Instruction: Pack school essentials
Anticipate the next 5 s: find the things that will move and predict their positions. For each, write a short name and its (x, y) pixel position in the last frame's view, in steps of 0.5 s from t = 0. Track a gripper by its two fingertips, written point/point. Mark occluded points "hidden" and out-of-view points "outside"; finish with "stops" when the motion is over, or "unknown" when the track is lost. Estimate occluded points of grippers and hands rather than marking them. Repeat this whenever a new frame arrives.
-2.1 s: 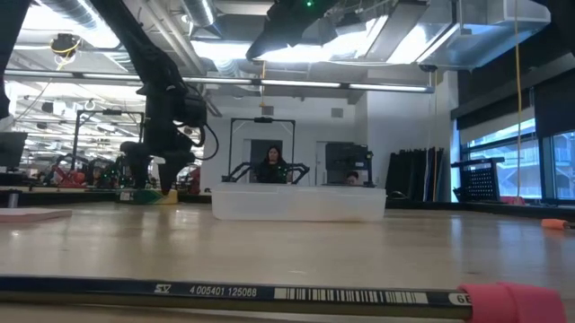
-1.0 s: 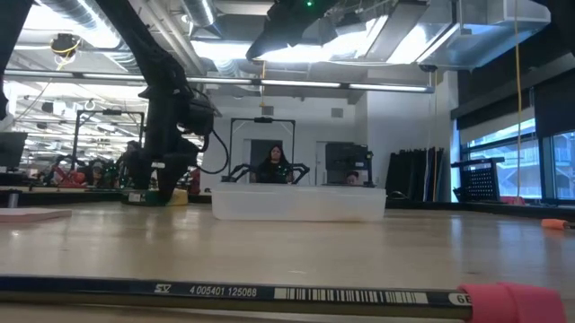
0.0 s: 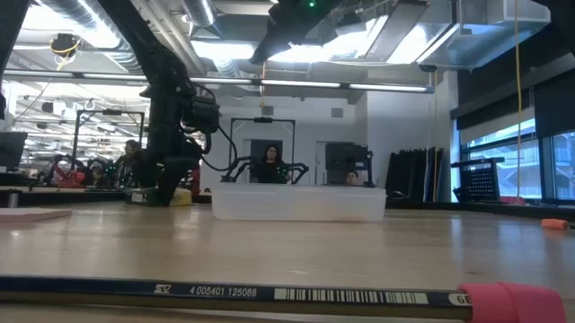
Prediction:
yellow and green crayon box: (159, 197) (165, 173) (186, 130) (224, 123) (255, 153) (254, 166) (249, 169) (246, 182) (246, 200) stops
translucent plastic container: (298, 203) (298, 203) (298, 203) (298, 203) (298, 203) (290, 203) (286, 203) stops
robot's left gripper: (149, 202)/(163, 208) (158, 176)/(171, 178) (177, 139)/(186, 132) (220, 137)/(229, 126) (252, 164)/(259, 164) (251, 174)/(253, 180) (247, 176)/(248, 182) (243, 178)/(243, 185) (242, 177)/(243, 185) (219, 118)/(211, 113) (101, 99)/(78, 81)
robot's right gripper: (253, 61)/(254, 61) (293, 30)/(293, 31) (345, 24)/(341, 28) outside outside outside outside outside outside outside outside

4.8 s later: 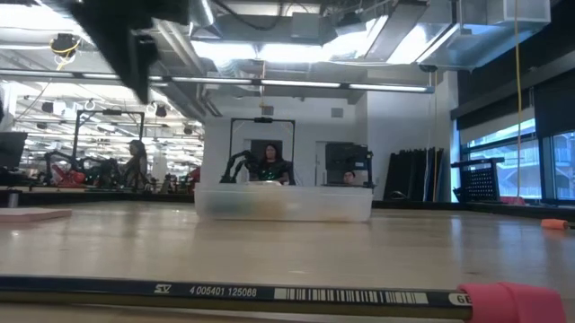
pink sticky note pad: (25, 214) (25, 214) (25, 214) (25, 214) (29, 214) (32, 214) (32, 214) (33, 214) stops
robot's left gripper: (143, 104)/(129, 88) (35, 117)/outside (16, 173)/outside (12, 207)/outside (23, 206)/outside (33, 203)/outside (30, 209)/outside (33, 201)/outside (36, 206)/outside (43, 199)/outside (38, 204)/outside

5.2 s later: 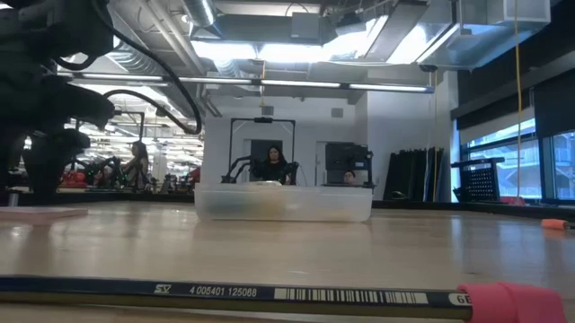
pink sticky note pad: (37, 213) (37, 213) (38, 213) (40, 213) (41, 213) (45, 212) stops
robot's left gripper: (45, 204)/outside (52, 203)/(3, 206) (50, 211)/(2, 216) (52, 210)/(6, 216) (52, 211)/(11, 216) (62, 208)/(17, 218) (67, 206)/(24, 218) (63, 207)/(23, 218) (61, 207)/(33, 216) (65, 206)/(34, 216) (71, 193)/(32, 203)

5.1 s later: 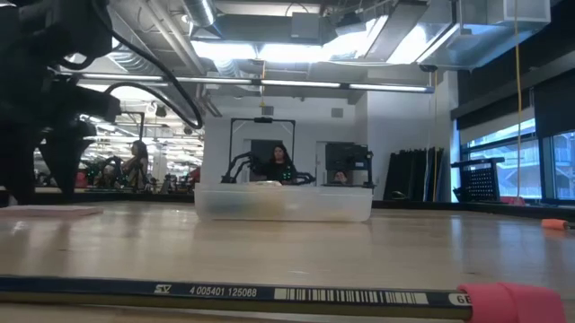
pink sticky note pad: (49, 211) (49, 211) (49, 211) (49, 211) (49, 211) (49, 211) (51, 209) (72, 189) (119, 150) (179, 118) (255, 116)
robot's left gripper: (69, 193)/(29, 204) (68, 197)/(35, 203) (68, 204)/(36, 206) (71, 202)/(40, 208) (66, 208)/(31, 217) (66, 209)/(32, 219) (66, 210)/(38, 218) (66, 211)/(47, 217) (106, 179)/(97, 173) (170, 130)/(168, 114) (260, 123)/(265, 116)

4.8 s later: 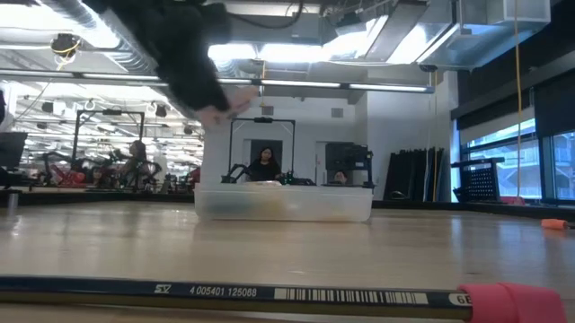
pink sticky note pad: (227, 107) (296, 131) (307, 160) (305, 167) (304, 170) (301, 201) stops
robot's left gripper: (226, 123)/(229, 111) (293, 140)/(303, 138) (300, 172)/(312, 175) (298, 173)/(311, 176) (297, 175)/(310, 179) (298, 169)/(313, 172) (264, 123)/(269, 114) (176, 115)/(136, 82) (152, 101)/(102, 57) (137, 95)/(70, 44) (136, 96)/(72, 43)
robot's right gripper: outside outside outside outside outside outside outside outside outside outside outside/(438, 11)

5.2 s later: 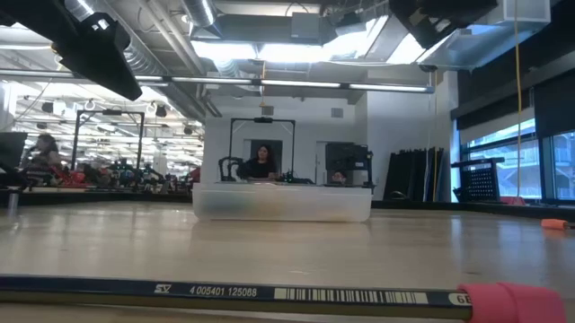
dark pencil with pink eraser cap: (274, 298) (274, 298) (274, 298) (274, 298) (234, 289) (223, 293) (190, 166) (241, 153) (287, 152) (296, 191) (292, 209)
robot's left gripper: (136, 96)/(72, 43) (140, 95)/(79, 47) (141, 95)/(79, 49) (141, 95)/(79, 49) (141, 95)/(79, 49) (141, 95)/(79, 48) (141, 95)/(79, 48) (141, 95)/(79, 48) (140, 95)/(82, 43) (144, 94)/(91, 46) (144, 94)/(91, 46)
robot's right gripper: outside/(435, 8) (532, 119)/(427, 140) outside/(441, 266) (509, 321)/(413, 282) (453, 301)/(422, 286) (438, 293)/(428, 288) (369, 168)/(364, 167) (369, 102)/(367, 101) (352, 141)/(350, 139) (350, 174)/(348, 173) (352, 177)/(345, 171)

